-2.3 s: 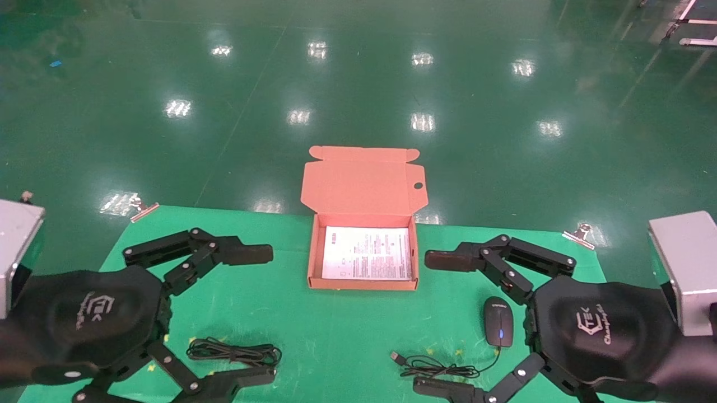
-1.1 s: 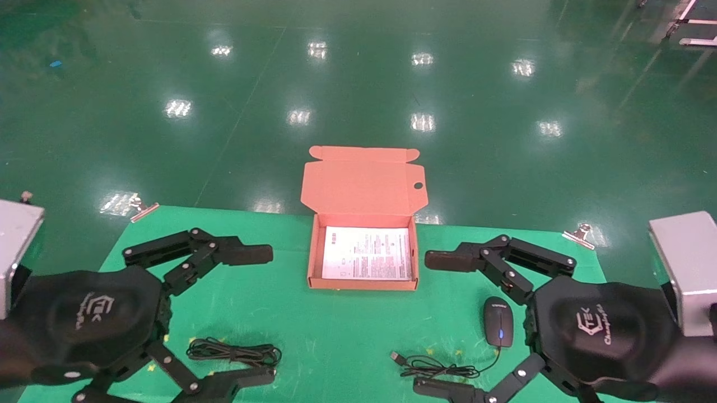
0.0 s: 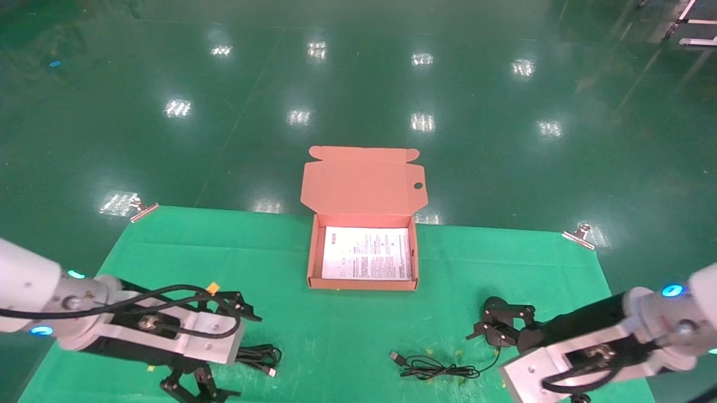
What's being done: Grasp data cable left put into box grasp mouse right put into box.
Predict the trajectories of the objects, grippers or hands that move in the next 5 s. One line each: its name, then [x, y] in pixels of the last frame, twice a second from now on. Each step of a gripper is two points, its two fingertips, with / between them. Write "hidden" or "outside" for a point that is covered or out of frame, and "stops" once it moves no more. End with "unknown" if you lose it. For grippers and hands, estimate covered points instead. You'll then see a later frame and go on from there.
black bundled data cable: [233, 354] [233, 354] [233, 354] [233, 354] [233, 354] [233, 354] [234, 354] [236, 351] [234, 313] [266, 197] [263, 186]
black wired mouse: [497, 322] [497, 322] [497, 322] [497, 322] [497, 322] [497, 322] [497, 322] [497, 322] [510, 309] [439, 216] [419, 207]
robot's left gripper: [246, 402]/[265, 340] [218, 383]/[239, 332] [220, 388]/[234, 340] [225, 386]/[234, 340] [226, 380]/[230, 336] [227, 377]/[231, 336] [229, 372]/[232, 342] [232, 364]/[233, 350] [234, 328]/[234, 322] [258, 208]/[258, 202] [267, 148]/[266, 142]
robot's right gripper: outside/[464, 351] outside/[475, 359] outside/[458, 366] outside/[449, 361] [468, 395]/[450, 351] [466, 391]/[450, 350] [463, 387]/[451, 355] [458, 378]/[452, 363] [467, 314]/[466, 310] [431, 164]/[431, 161] [381, 95]/[382, 91]

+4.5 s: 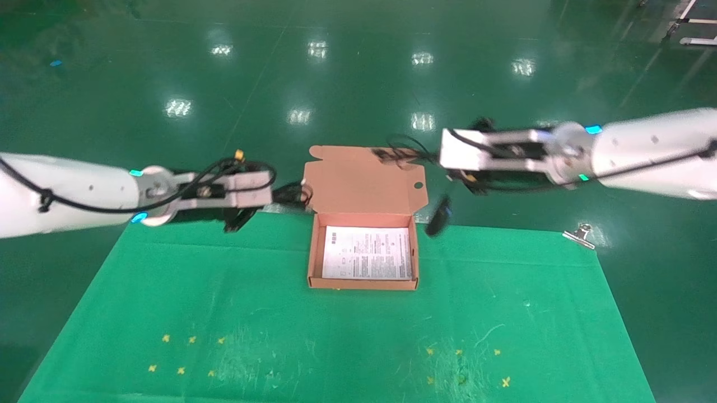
black bundled data cable: [266, 197] [263, 186] [261, 176] [249, 174] [220, 189] [215, 191] [215, 191] [215, 191] [286, 218] [334, 231] [366, 237]
black wired mouse: [439, 216] [419, 207] [399, 198] [380, 197] [361, 229] [340, 253] [344, 266] [345, 268] [350, 269] stops
robot's left gripper: [258, 208]/[258, 202] [267, 148]/[266, 142] [265, 145]/[265, 139] [253, 171]/[252, 166] [217, 198]/[217, 193] [205, 204]/[204, 198] [204, 204]/[204, 198] [207, 205]/[206, 200] [279, 223]/[279, 218] [337, 232]/[337, 227] [357, 237]/[357, 231]
robot's right gripper: [431, 164]/[431, 161] [381, 95]/[382, 91] [376, 92]/[376, 88] [371, 125]/[371, 121] [351, 169]/[351, 166] [325, 203]/[325, 200] [336, 225]/[337, 222] [362, 240]/[363, 237] [408, 234]/[411, 222] [455, 242]/[462, 211] [482, 244]/[492, 202]

